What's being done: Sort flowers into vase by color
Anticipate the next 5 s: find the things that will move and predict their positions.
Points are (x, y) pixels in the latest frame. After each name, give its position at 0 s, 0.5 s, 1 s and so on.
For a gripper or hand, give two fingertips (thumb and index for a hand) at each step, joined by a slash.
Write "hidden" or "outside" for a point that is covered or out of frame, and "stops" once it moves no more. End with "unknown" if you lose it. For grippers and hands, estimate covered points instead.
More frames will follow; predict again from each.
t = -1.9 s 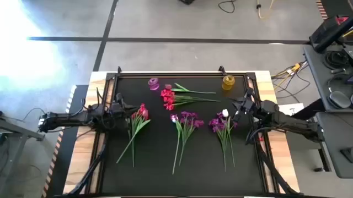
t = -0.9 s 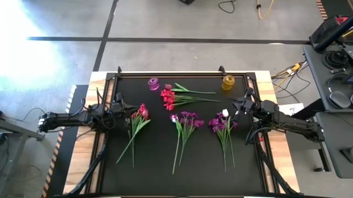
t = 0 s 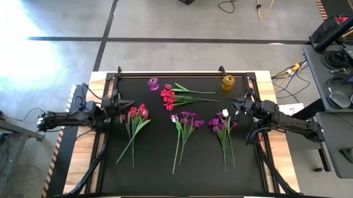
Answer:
red tulip: (135, 133) (135, 133) (135, 133) (135, 133) (135, 133) (135, 134) (139, 129) (149, 115) (164, 91) (195, 66) (233, 64)
red flower sprig: (133, 129) (133, 129) (133, 129) (133, 129) (133, 129) (133, 129) (135, 128) (139, 128) stops
left gripper: (135, 101)/(135, 102) (143, 106)/(141, 109) (145, 115)/(136, 120) (142, 126)/(132, 129) (139, 136)/(128, 137) (136, 138)/(130, 138) (138, 134)/(135, 135) (146, 123)/(145, 124) (164, 102)/(163, 104) (200, 79)/(200, 81) (233, 75)/(233, 77)

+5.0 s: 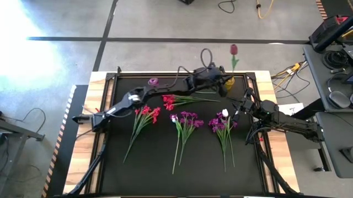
red tulip: (233, 64) (226, 57) (222, 55) (222, 56) (222, 56) (222, 57) (218, 66) (216, 68) (216, 67) stops
left gripper: (233, 75)/(233, 77) (229, 65)/(229, 67) (228, 62)/(228, 63) (227, 63)/(227, 64) (226, 64)/(226, 65) (226, 66)/(226, 67) (225, 66)/(227, 69) (223, 66)/(227, 73) stops
human hand: outside outside (220, 194)/(231, 191) (218, 190)/(229, 188) (217, 191)/(228, 188) (217, 191)/(227, 189) (218, 190)/(227, 191) (217, 189)/(226, 192) (213, 190)/(222, 191) stops

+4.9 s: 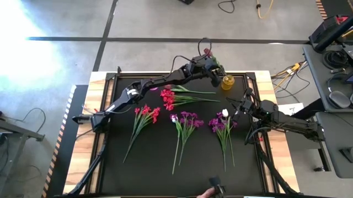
red tulip: (217, 64) (220, 66) (219, 65) (219, 65) (219, 64) (220, 65) (227, 64) (234, 61) (233, 61) (232, 60) (232, 59)
right gripper: (226, 97)/(231, 103) (226, 97)/(231, 103) (230, 93)/(231, 99) (230, 84)/(227, 90) (229, 74)/(222, 79) (227, 70)/(222, 74) (230, 69)/(228, 71) (234, 68)/(232, 69) (233, 69)/(231, 70) (232, 70)/(230, 71) (234, 69)/(228, 73)

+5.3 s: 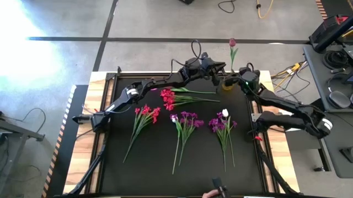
purple flower sprig: (222, 135) (222, 135) (222, 135) (222, 135) (222, 135) (222, 135) (220, 133) (218, 115) (223, 92) (233, 72) (225, 63)
left gripper: (226, 63)/(226, 66) (222, 71)/(222, 74) (199, 85)/(199, 87) (180, 96)/(180, 98) (175, 99)/(175, 100) (170, 101)/(170, 103) stops
right gripper: (236, 70)/(225, 76) (236, 81)/(229, 87) (231, 97)/(224, 103) (226, 112)/(219, 118) (227, 122)/(218, 126) (227, 133)/(217, 134) (224, 132)/(219, 133) (223, 117)/(220, 118) (227, 97)/(225, 98) (234, 80)/(232, 80) (228, 70)/(226, 70)

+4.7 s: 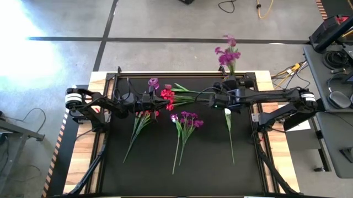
purple flower sprig: (230, 66) (222, 62) (219, 59) (228, 57) (229, 57) (229, 60) (229, 63) stops
right gripper: (232, 75)/(230, 75) (225, 67)/(223, 67) (223, 61)/(221, 61) (230, 59)/(228, 60) (232, 62)/(230, 63) (234, 66)/(229, 66) (235, 69)/(227, 70) (231, 78)/(220, 81) (220, 90)/(209, 95) (208, 108)/(198, 115) (199, 128)/(190, 134)

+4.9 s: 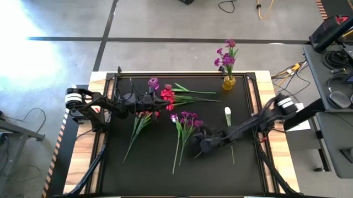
purple flower sprig: (186, 132) (186, 131) (187, 129) (195, 125) (195, 123) (196, 104) (218, 84) (225, 74) (200, 80) (205, 69) (220, 68)
left gripper: (170, 102)/(170, 103) (169, 106)/(169, 108) (168, 110)/(168, 112) (168, 110)/(168, 112) (169, 108)/(169, 110) stops
right gripper: (200, 128)/(191, 134) (193, 130)/(187, 133) (188, 131)/(185, 131) (195, 126)/(193, 126) (196, 123)/(194, 123) (200, 112)/(198, 113) (222, 94)/(220, 94) (230, 84)/(228, 85) (211, 86)/(209, 87) (213, 77)/(211, 79) (225, 78)/(223, 79)

